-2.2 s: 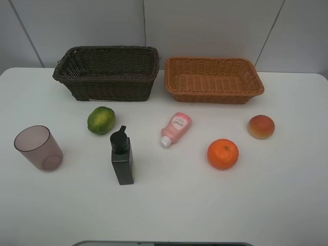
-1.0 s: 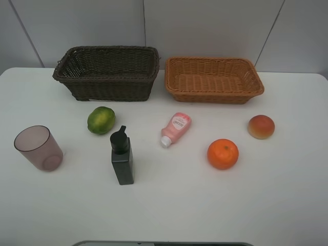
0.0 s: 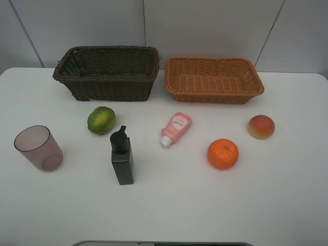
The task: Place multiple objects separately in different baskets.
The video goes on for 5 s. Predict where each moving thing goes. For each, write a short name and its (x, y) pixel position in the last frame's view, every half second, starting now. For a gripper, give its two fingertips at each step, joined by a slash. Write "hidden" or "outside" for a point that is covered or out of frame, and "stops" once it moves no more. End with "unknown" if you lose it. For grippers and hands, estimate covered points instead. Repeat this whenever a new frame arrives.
peach: (261, 127) (261, 127) (261, 127) (261, 127) (261, 127) (261, 127) (262, 127) (262, 127) (264, 119) (261, 106) (247, 83)
right gripper: outside outside outside (258, 111)/(294, 112) (251, 118)/(286, 119) (245, 124)/(278, 126) (249, 128)/(276, 129) (249, 128)/(276, 128) (249, 120)/(278, 120) (245, 108)/(275, 106) (231, 86)/(261, 82)

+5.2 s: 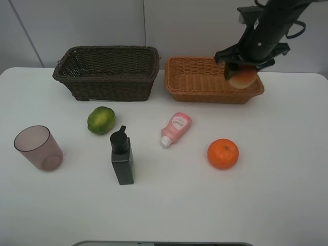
peach: (242, 76) (223, 62) (214, 78) (214, 81) (211, 82) hidden hidden (211, 82) stops
right gripper: (227, 78)/(257, 74) (209, 64)/(235, 61) (203, 78)/(226, 76) (204, 82)/(234, 77) (217, 116)/(236, 100) (222, 154)/(231, 138) (223, 163)/(231, 143) (223, 168)/(230, 145) (222, 170)/(230, 146) stops

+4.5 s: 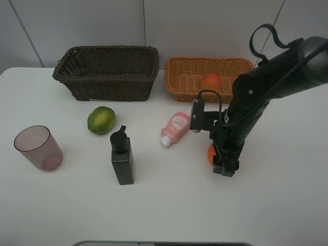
orange: (223, 154) (224, 153) (228, 116) (232, 79) (235, 66) (233, 73) (229, 79) stops
right gripper: (220, 172)/(229, 147) (221, 170)/(229, 146) (220, 127)/(237, 111) (218, 84)/(245, 77) (220, 67)/(249, 65) (219, 66)/(249, 64) (218, 63)/(249, 61) (203, 73)/(237, 68) (184, 91)/(220, 79) (166, 108)/(206, 107) (160, 115)/(198, 120)

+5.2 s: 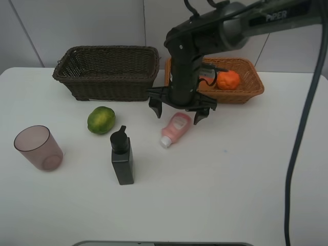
pink bottle with white cap: (176, 129) (176, 129) (176, 129) (176, 129) (174, 128) (174, 108) (165, 75) (136, 28) (125, 32) (130, 52) (120, 62)
right gripper: (159, 117)/(195, 124) (157, 118)/(192, 127) (158, 125)/(191, 132) (160, 127)/(189, 133) (164, 127)/(186, 131) (163, 110)/(185, 110) (154, 70)/(176, 70) (125, 24)/(147, 25) (115, 35)/(128, 29) (122, 55)/(135, 49) (136, 61)/(156, 56)

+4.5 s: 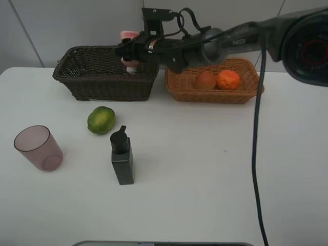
pink bottle with white cap: (130, 51) (120, 61) (110, 71) (100, 82) stops
right gripper: (121, 54)/(134, 49) (135, 61)/(155, 56) (149, 67)/(176, 63) (163, 74)/(197, 69) (254, 82)/(293, 85) outside outside outside outside outside outside

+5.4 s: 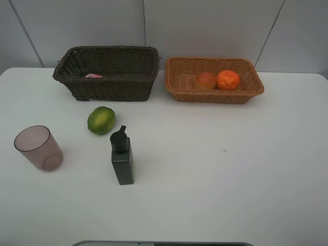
left gripper: outside outside (0, 101)/(35, 103) (57, 107)/(96, 111) (89, 121)/(131, 125) (98, 137)/(140, 142) (101, 150)/(142, 155) (105, 156)/(141, 160) (112, 157)/(134, 159) (111, 156)/(133, 158) (110, 153)/(132, 155)

